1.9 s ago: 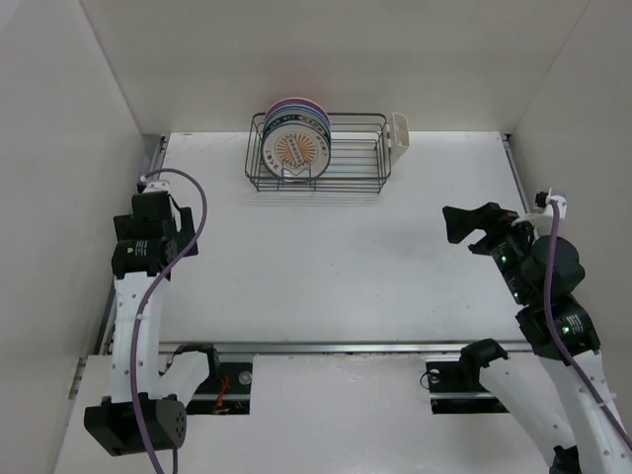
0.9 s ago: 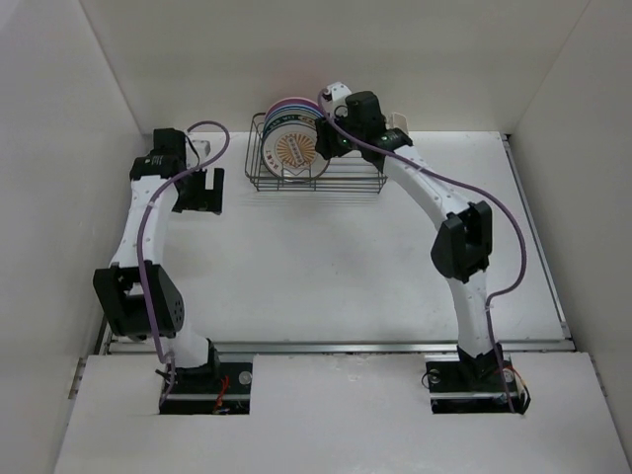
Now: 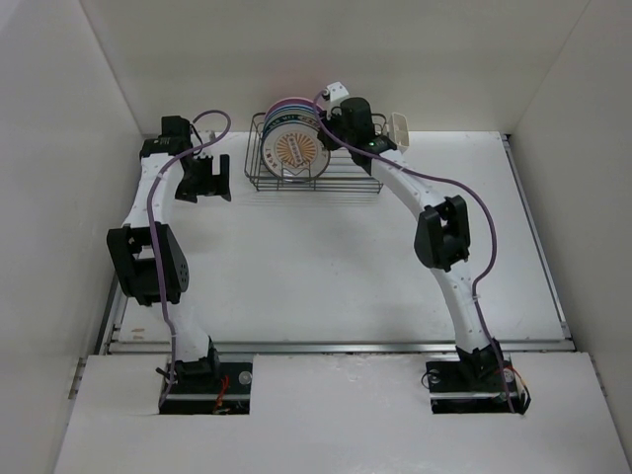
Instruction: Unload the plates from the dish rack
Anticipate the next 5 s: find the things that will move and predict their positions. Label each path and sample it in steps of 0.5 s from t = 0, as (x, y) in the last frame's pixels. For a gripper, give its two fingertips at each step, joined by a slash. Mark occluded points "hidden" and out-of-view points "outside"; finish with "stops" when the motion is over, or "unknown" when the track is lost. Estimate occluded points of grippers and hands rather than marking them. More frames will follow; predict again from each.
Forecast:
orange sunburst plate: (295, 151) (301, 127) (320, 161) (308, 247) (309, 266) (309, 266) (307, 266) (308, 267) (309, 267) (308, 267) (304, 272)
plate with green lettered rim: (296, 143) (296, 143) (296, 143) (296, 143) (296, 143) (296, 143) (299, 141) (294, 121) (288, 138) (292, 247) (307, 269)
robot's left gripper: (198, 200)/(230, 199) (198, 200)/(230, 199) (199, 199)/(231, 198) (211, 185)/(239, 186) (233, 140)/(253, 149) (265, 128)/(277, 136) (273, 133)/(275, 135) (265, 117)/(267, 118) (260, 103)/(262, 104) (281, 238)/(282, 238) (298, 242)/(299, 243)
robot's right gripper: (319, 135)/(321, 134) (326, 116)/(328, 115) (336, 129)/(336, 129) (318, 224)/(319, 224) (317, 234)/(329, 230) (329, 186)/(346, 180) (348, 181)/(367, 178) (347, 179)/(364, 176) (348, 184)/(363, 182) (362, 186)/(378, 186) (366, 187)/(384, 189)

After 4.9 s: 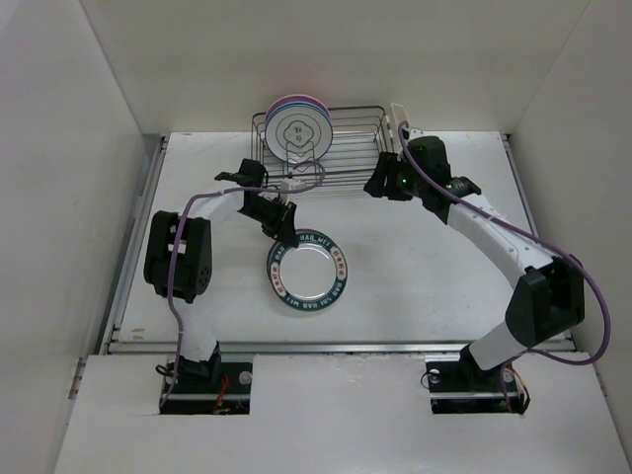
orange sunburst plate: (305, 272) (299, 275) (295, 280) hidden hidden hidden hidden hidden hidden hidden hidden
plate with green lettered rim: (308, 270) (302, 265) (294, 266) (295, 279) stops
robot's left gripper: (298, 244)/(299, 245) (296, 238)/(297, 238) (282, 239)/(285, 241) (280, 226)/(288, 237) (265, 154)/(286, 173) (249, 107)/(278, 121) (240, 129)/(267, 135) (221, 149)/(249, 150) (228, 155)/(252, 154) (231, 152)/(256, 150) (247, 156)/(270, 154)
robot's right gripper: (365, 187)/(382, 189) (375, 154)/(398, 160) (383, 158)/(405, 165) (382, 151)/(397, 154) (392, 159)/(392, 159) (388, 164)/(398, 164) (375, 127)/(398, 127) (324, 137)/(338, 136) (321, 127)/(329, 129) (323, 140)/(331, 142) (327, 115)/(339, 116)

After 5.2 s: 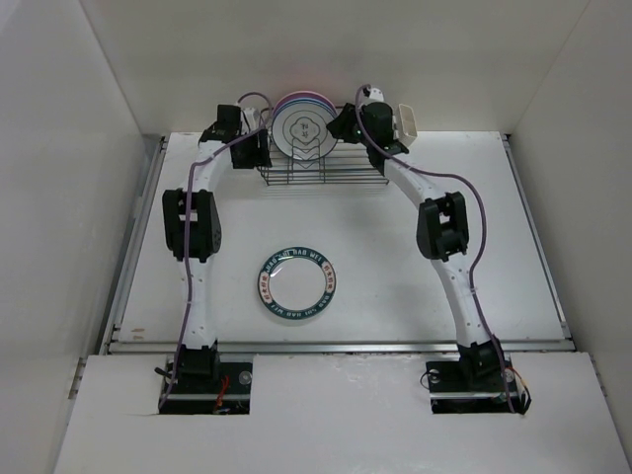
white plate with thin dark rim: (304, 131) (304, 131) (309, 112) (306, 149) (298, 242) (301, 272) (296, 281) stops
wire dish rack: (331, 145) (329, 148) (329, 149) (329, 149) (328, 150) (327, 151) (327, 151) (326, 152) (326, 154) stops
robot's left gripper: (254, 166)/(270, 165) (262, 167)/(264, 166) (261, 170)/(262, 170) (260, 170)/(261, 170) (259, 171)/(261, 171) (258, 172)/(260, 171) (258, 172)/(260, 171) (258, 173)/(260, 173) (257, 174)/(260, 174) stops
robot's right gripper: (326, 126)/(337, 128) (332, 137)/(335, 138) (338, 107)/(339, 107) (337, 123)/(337, 123) (314, 225)/(314, 225) (319, 237)/(325, 232) (303, 191)/(319, 180) (316, 110)/(333, 109) (321, 115)/(337, 117) (326, 137)/(327, 138) (328, 139)/(328, 139)

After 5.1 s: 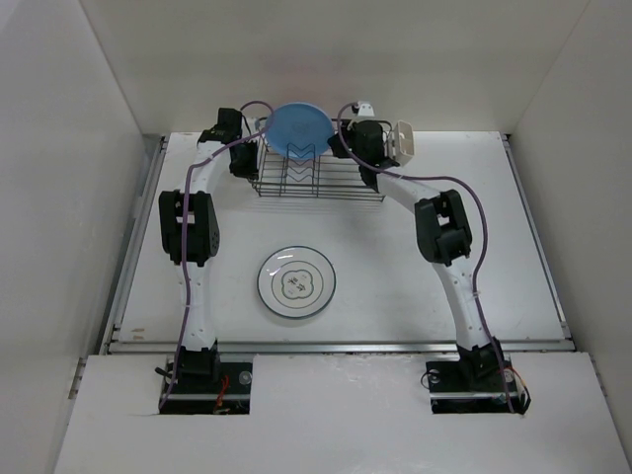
blue plate: (299, 131) (304, 134) (307, 93) (321, 111) (350, 184) (368, 248) (370, 261) stops
robot's left gripper: (256, 178)/(258, 178) (256, 179)/(259, 179) (258, 179)/(260, 179) (258, 180)/(259, 179) (257, 188)/(259, 188) (257, 191)/(259, 190) (254, 194)/(260, 193) (251, 195)/(261, 193) (253, 193)/(259, 192) stops
robot's right gripper: (328, 140)/(328, 140) (333, 141)/(333, 141) (339, 99)/(339, 99) (354, 105)/(354, 105) (387, 184)/(387, 184) (404, 255)/(404, 255) (403, 268)/(410, 270) (365, 207)/(395, 202) (313, 132)/(338, 126) (318, 123)/(339, 121) (326, 124)/(326, 124)

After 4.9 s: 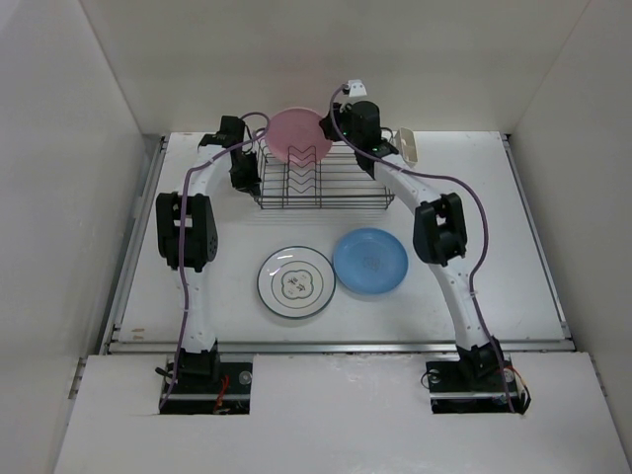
pink plate: (298, 136) (301, 131) (307, 130) (288, 115) (313, 112) (336, 172) (359, 233) (371, 257) stops
robot's left gripper: (258, 193)/(259, 193) (258, 193)/(260, 193) (262, 192)/(264, 191) (262, 194)/(264, 194) (262, 194)/(264, 194) (263, 194)/(264, 194) (263, 194)/(265, 194) (263, 194)/(269, 193) (262, 193)/(273, 191) (253, 179)/(267, 177) (229, 166)/(245, 164)
robot's right gripper: (319, 123)/(324, 122) (333, 127)/(333, 127) (339, 124)/(339, 124) (323, 103)/(323, 103) (349, 101)/(349, 101) (375, 173)/(375, 173) (395, 248)/(395, 248) (395, 259)/(414, 259) (410, 216)/(441, 219) (392, 252)/(420, 253) (393, 257)/(420, 258)

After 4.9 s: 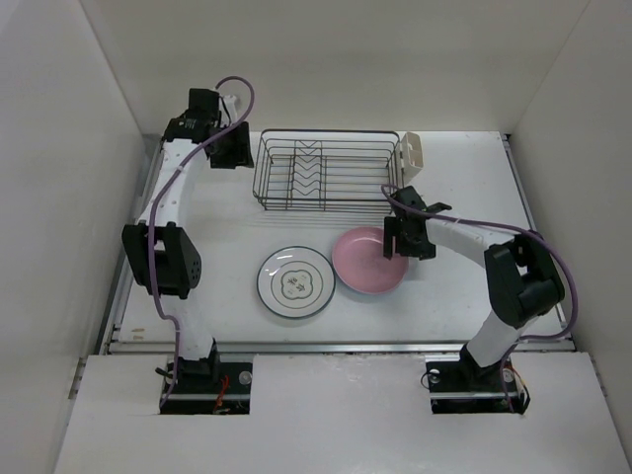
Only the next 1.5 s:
robot's left gripper: (236, 166)/(252, 165) (196, 171)/(213, 167) (149, 180)/(176, 171) (148, 185)/(175, 175)
robot's right gripper: (392, 257)/(419, 258) (411, 207)/(444, 213) (536, 193)/(572, 220) (538, 202)/(577, 228)

